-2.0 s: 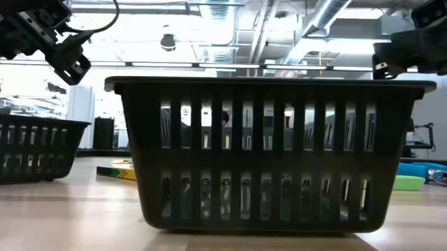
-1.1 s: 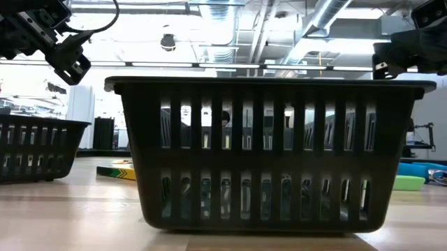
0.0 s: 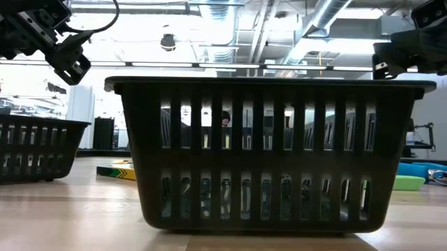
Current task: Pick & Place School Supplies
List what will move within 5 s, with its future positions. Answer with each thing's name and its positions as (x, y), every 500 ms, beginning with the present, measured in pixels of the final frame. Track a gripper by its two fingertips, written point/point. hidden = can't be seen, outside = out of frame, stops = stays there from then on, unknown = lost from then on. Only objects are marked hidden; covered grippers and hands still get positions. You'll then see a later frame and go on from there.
left gripper: (93, 31)/(91, 34) (93, 31)/(91, 34) (98, 24)/(96, 27) (84, 15)/(81, 19) (79, 12)/(76, 16) (82, 15)/(77, 19) (117, 15)/(111, 23) (160, 14)/(154, 28) (195, 23)/(188, 40) (203, 52)/(196, 63) (204, 62)/(196, 71)
right gripper: (374, 44)/(376, 46) (372, 43)/(375, 45) (368, 40)/(371, 42) (385, 33)/(390, 36) (391, 31)/(397, 35) (389, 31)/(396, 36) outside outside outside (385, 79)/(393, 82) (399, 116)/(412, 118)

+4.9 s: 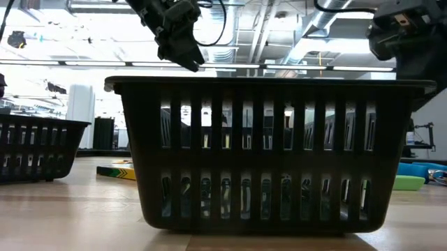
blue-handled metal can opener: (425, 173) (425, 173) (425, 173) (425, 173) (425, 173) (424, 170) (358, 114) (298, 62) (270, 35) (277, 37) (285, 113)
left gripper: (204, 62)/(196, 71) (204, 63)/(196, 72) (203, 65)/(196, 73) (202, 67)/(195, 74) (201, 69)/(194, 76) (195, 79)/(187, 85) (185, 44)/(179, 51) (180, 22)/(176, 31) (181, 29)/(177, 38) stops
right gripper: (397, 112)/(409, 114) (409, 132)/(425, 135) (421, 152)/(442, 156) (415, 162)/(435, 165) (404, 169)/(421, 172) (399, 163)/(415, 167) (334, 114)/(347, 120) (275, 76)/(286, 84) (248, 64)/(257, 76) (249, 59)/(261, 82) (227, 63)/(265, 98)

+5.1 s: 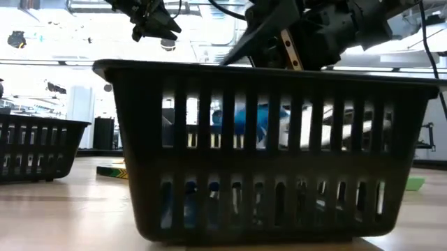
blue-handled metal can opener: (286, 131) (283, 178) stops
blue-handled metal can opener: hidden hidden hidden hidden hidden hidden hidden hidden hidden (436, 189) (437, 146)
left gripper: (181, 31)/(177, 39) (181, 31)/(177, 39) (184, 32)/(180, 40) (192, 38)/(187, 47) (200, 43)/(195, 54) (202, 45)/(197, 56) stops
right gripper: (221, 65)/(265, 101) (190, 47)/(255, 87) (262, 3)/(281, 11) outside outside outside outside outside outside outside outside

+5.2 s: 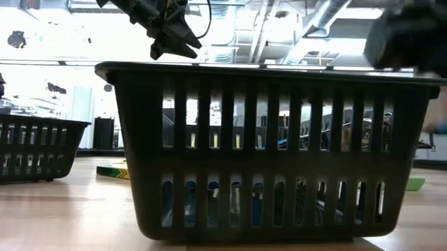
blue-handled metal can opener: (283, 178) (283, 178) (283, 178) (283, 178) (283, 178) (283, 178) (283, 178) (288, 176) (300, 172) (292, 178) (292, 178)
blue-handled metal can opener: (437, 117) (334, 22) (247, 12) (235, 4) (242, 11) (249, 19) (281, 33) (307, 60) (297, 101) (272, 126) (272, 126)
black slotted plastic basket: (268, 150) (268, 150) (268, 150) (268, 150) (268, 150) (268, 150) (268, 150) (273, 148) (285, 143) (275, 149) (275, 149)
left gripper: (201, 47)/(197, 57) (201, 49)/(197, 58) (199, 56)/(193, 63) (197, 59)/(191, 67) (198, 57)/(193, 65) (200, 55)/(195, 63) (200, 53)/(196, 62) (200, 53)/(196, 62) (200, 53)/(196, 62) (200, 49)/(197, 59) (202, 42)/(199, 54)
right gripper: outside (361, 23)/(364, 44) (271, 12)/(276, 29) (257, 1)/(263, 5) (263, 3)/(278, 16) (268, 6)/(293, 28) (297, 32)/(326, 54) (325, 65)/(361, 82) (327, 87)/(381, 98) (254, 60)/(312, 77) (246, 31)/(290, 58)

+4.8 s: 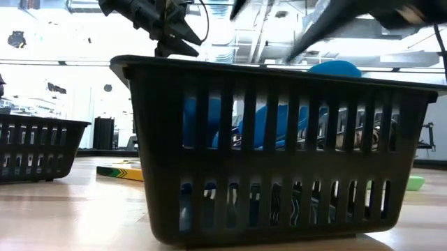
left gripper: (201, 44)/(198, 55) (203, 40)/(200, 52) (198, 56)/(191, 66) (186, 75)/(177, 82) (181, 83)/(173, 88) (184, 84)/(175, 89) stops
right gripper: (231, 19)/(288, 59) (269, 49)/(293, 57) (286, 73)/(308, 77) (290, 101)/(312, 102) (281, 117)/(306, 118) (276, 139)/(302, 139) (281, 158)/(307, 158) (278, 162)/(305, 162) (275, 164)/(301, 164) (275, 168)/(297, 168) (275, 173)/(294, 173)

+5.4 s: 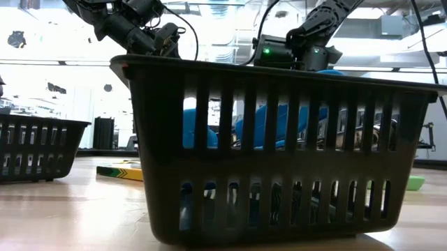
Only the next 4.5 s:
left gripper: (184, 84)/(176, 90) (185, 84)/(176, 90) (185, 84)/(177, 89) (191, 77)/(183, 84) (190, 78)/(182, 85) (189, 79)/(181, 86) (189, 79)/(181, 86) (184, 83)/(176, 89) (178, 88)/(170, 93) (175, 91)/(167, 96)
right gripper: (276, 178)/(292, 178) (275, 179)/(287, 179) (275, 180)/(282, 180) (270, 131)/(277, 133) (293, 138)/(300, 140) (305, 159)/(312, 161) (308, 168)/(315, 170) (308, 170)/(315, 172) (307, 172)/(314, 174) (301, 175)/(308, 177)

